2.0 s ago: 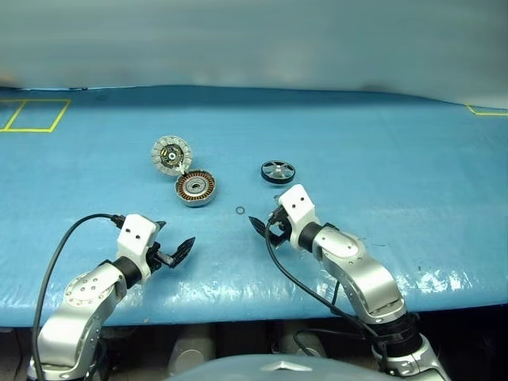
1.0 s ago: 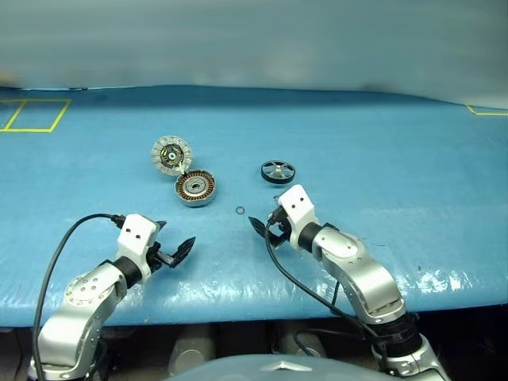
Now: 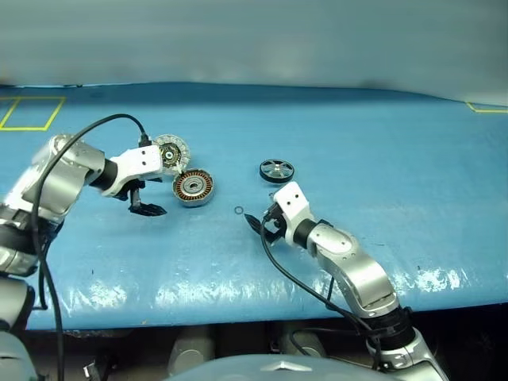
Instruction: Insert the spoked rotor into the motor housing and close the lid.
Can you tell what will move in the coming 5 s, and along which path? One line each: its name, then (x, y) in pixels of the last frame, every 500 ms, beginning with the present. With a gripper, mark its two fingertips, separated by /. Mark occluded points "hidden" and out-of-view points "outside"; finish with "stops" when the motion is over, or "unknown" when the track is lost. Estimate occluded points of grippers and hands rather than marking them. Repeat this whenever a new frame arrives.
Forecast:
motor housing with copper coils: (195, 188) (195, 188) (195, 188) (195, 188) (195, 188) (197, 186) (196, 187) (202, 194) (210, 217) (214, 227) (219, 229)
round gray motor lid: (171, 155) (171, 155) (171, 155) (171, 155) (171, 155) (172, 155) (174, 155) (187, 156) (198, 175) (204, 183) (206, 186)
left gripper: (163, 180)/(167, 213) (173, 180)/(167, 211) (183, 179)/(167, 210) (196, 174)/(178, 204) (205, 176)/(187, 209) (206, 178)/(193, 211) (199, 188)/(194, 203) (204, 195)/(198, 210) (212, 220)/(206, 234) (216, 227)/(205, 244) (223, 224)/(206, 249)

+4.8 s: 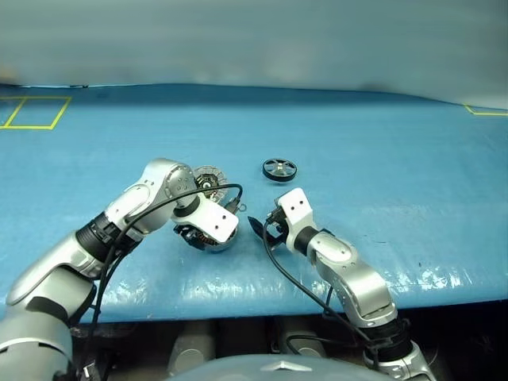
motor housing with copper coils: (217, 230) (223, 227) (226, 226) (226, 226) (222, 226) (214, 228) stops
small ring washer: (241, 208) (241, 208) (241, 208) (241, 208) (240, 207) (240, 207) (240, 207) (241, 207) (243, 201) (221, 213) (206, 225)
left gripper: (220, 228)/(204, 250) (228, 218)/(208, 247) (235, 214)/(226, 235) (221, 228)/(222, 235) (194, 243)/(197, 245) (190, 242)/(192, 244) (184, 237)/(187, 238) (186, 238)/(189, 240) (185, 239)/(188, 241) (186, 238)/(189, 240) (189, 240)/(192, 241)
right gripper: (248, 216)/(275, 199) (249, 215)/(276, 199) (251, 214)/(278, 198) (249, 214)/(275, 197) (243, 216)/(268, 198) (237, 221)/(260, 201) (233, 215)/(252, 196) (237, 210)/(247, 201) (240, 203)/(247, 197) (218, 217)/(225, 208) (203, 228)/(209, 219)

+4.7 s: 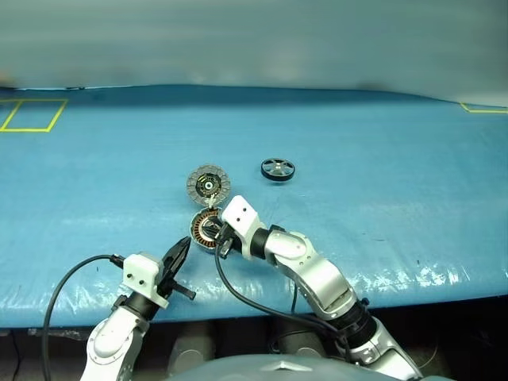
small ring washer: (206, 224) (207, 225) (208, 226) (210, 228) (211, 228) stops
left gripper: (188, 237)/(191, 238) (189, 241)/(193, 243) (191, 246)/(194, 248) (190, 248)/(193, 249) (185, 246)/(188, 248) (181, 246)/(184, 248) (186, 245)/(190, 246) (188, 247)/(190, 249) (178, 252)/(181, 253) (190, 245)/(193, 247) (198, 245)/(200, 248)
right gripper: (202, 228)/(209, 218) (204, 228)/(209, 220) (205, 228)/(210, 221) (206, 228)/(210, 222) (208, 227)/(211, 223) (209, 227)/(211, 223) (212, 225)/(214, 221) (218, 216)/(220, 212) (240, 179)/(243, 175) (266, 162)/(271, 156) (279, 170)/(286, 163)

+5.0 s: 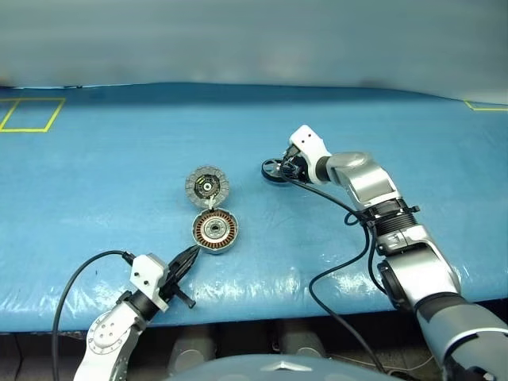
motor housing with copper coils: (215, 230) (215, 230) (215, 230) (215, 230) (215, 230) (215, 230) (216, 222) stops
round gray motor lid: (208, 186) (208, 186) (208, 186) (208, 186) (208, 186) (209, 186) (245, 192) (256, 195) (253, 192) stops
small ring washer: (215, 228) (215, 228) (215, 228) (215, 228) hidden hidden hidden hidden hidden (217, 217) (217, 217)
spoked rotor: (278, 171) (265, 176) (252, 182) (234, 194) (220, 214) (221, 221) (211, 231) (209, 240) (212, 255) (214, 267) (214, 267)
left gripper: (198, 245)/(200, 248) (196, 249)/(198, 251) (194, 253)/(196, 255) (191, 256)/(194, 259) (188, 252)/(190, 254) (188, 252)/(190, 255) (189, 252)/(191, 254) (189, 252)/(192, 254) (190, 252)/(192, 254) (190, 252)/(192, 254) (186, 252)/(189, 253)
right gripper: (279, 170)/(286, 163) (268, 179)/(274, 170) (256, 187)/(261, 178) (240, 203)/(245, 196) (226, 223)/(229, 218) (227, 228)/(230, 223) (216, 237)/(220, 232) (215, 231)/(219, 225) (217, 220)/(223, 210) (223, 211)/(231, 200) (234, 251)/(244, 234)

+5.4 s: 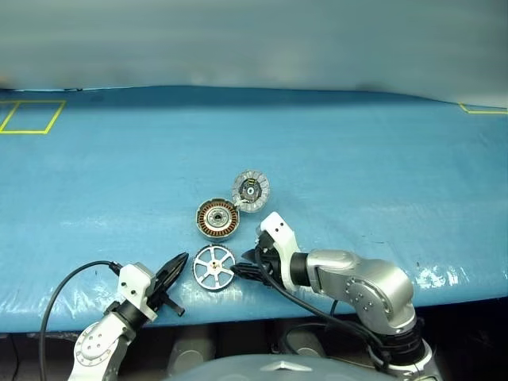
spoked rotor: (214, 267) (214, 267) (214, 278) (233, 251) (252, 224) (248, 237) (204, 222) (180, 210) (174, 205) (167, 207) (165, 212)
right gripper: (230, 268)/(241, 255) (225, 272)/(230, 268) (225, 271)/(229, 268) (245, 241)/(247, 238) (264, 211)/(266, 208) (256, 217)/(258, 214) (217, 204)/(219, 200) (192, 195)/(196, 192) (183, 191)/(187, 188) (174, 193)/(178, 189) (173, 197)/(176, 194)

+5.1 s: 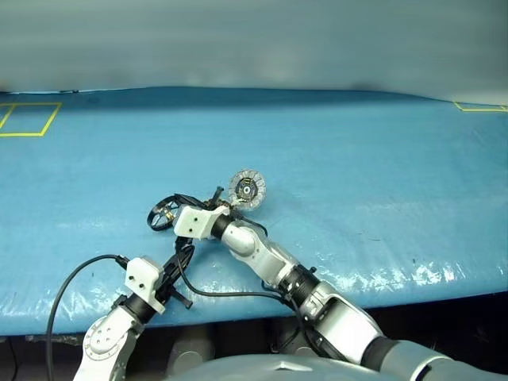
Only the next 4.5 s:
spoked rotor: (165, 213) (171, 200) (170, 190) (162, 204) (160, 218) (160, 220) (160, 220) (159, 211) (163, 199) (171, 191)
left gripper: (191, 245)/(194, 247) (180, 235)/(184, 236) (140, 221)/(162, 229) (137, 218)/(161, 230) (143, 220)/(163, 232) (150, 222)/(157, 228) (151, 222)/(156, 227) (151, 212)/(155, 217) (156, 199)/(158, 204) (164, 190)/(165, 195)
right gripper: (172, 198)/(175, 194) (180, 186)/(183, 182) (181, 177)/(185, 173) (173, 188)/(177, 184) (171, 201)/(175, 197) (171, 203)/(175, 199) (180, 204)/(191, 189) (198, 207)/(211, 190) (209, 219)/(221, 202) (217, 229)/(230, 211)

